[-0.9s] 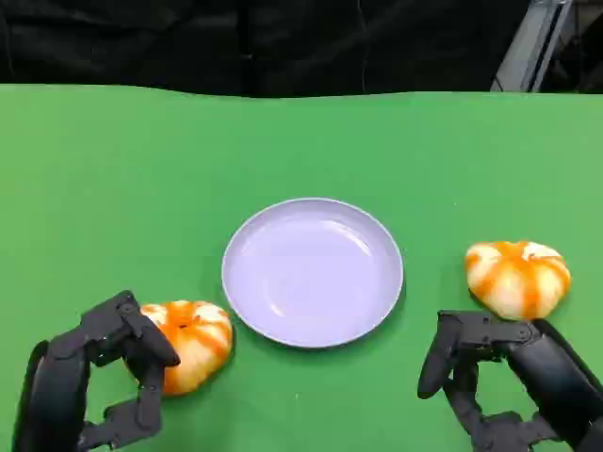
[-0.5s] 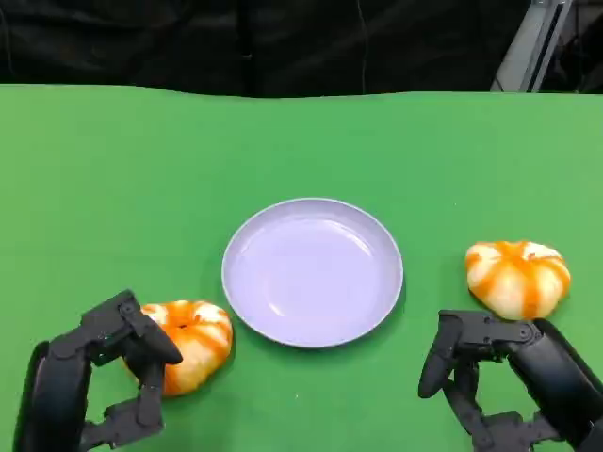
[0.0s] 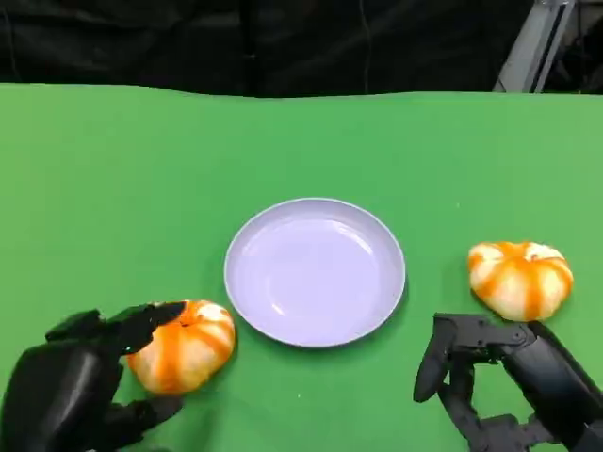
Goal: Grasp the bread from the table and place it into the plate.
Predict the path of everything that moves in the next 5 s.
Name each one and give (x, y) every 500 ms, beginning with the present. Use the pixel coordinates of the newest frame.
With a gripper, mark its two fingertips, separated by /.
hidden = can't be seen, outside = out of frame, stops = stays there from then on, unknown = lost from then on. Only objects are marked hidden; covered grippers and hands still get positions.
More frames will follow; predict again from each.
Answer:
orange and white striped bread: (178, 347) (178, 347) (174, 340) (161, 294) (221, 248) (284, 230) (300, 252) stops
left gripper: (180, 402)/(184, 305) (191, 388)/(193, 279) (191, 381)/(197, 306) (182, 330)/(178, 273) (231, 287)/(240, 231) (287, 266)/(303, 211) (274, 304)/(323, 218) (271, 309)/(321, 201) (257, 306)/(275, 207) (217, 334)/(231, 271) (170, 371)/(188, 349)
right gripper: (442, 386)/(418, 399) (436, 386)/(414, 400) (434, 386)/(411, 400) (434, 385)/(411, 399) (434, 385)/(411, 399) (434, 386)/(411, 401) (433, 385)/(410, 400) (434, 386)/(411, 401) (445, 398)/(421, 410) (449, 395)/(426, 407) (452, 388)/(429, 401)

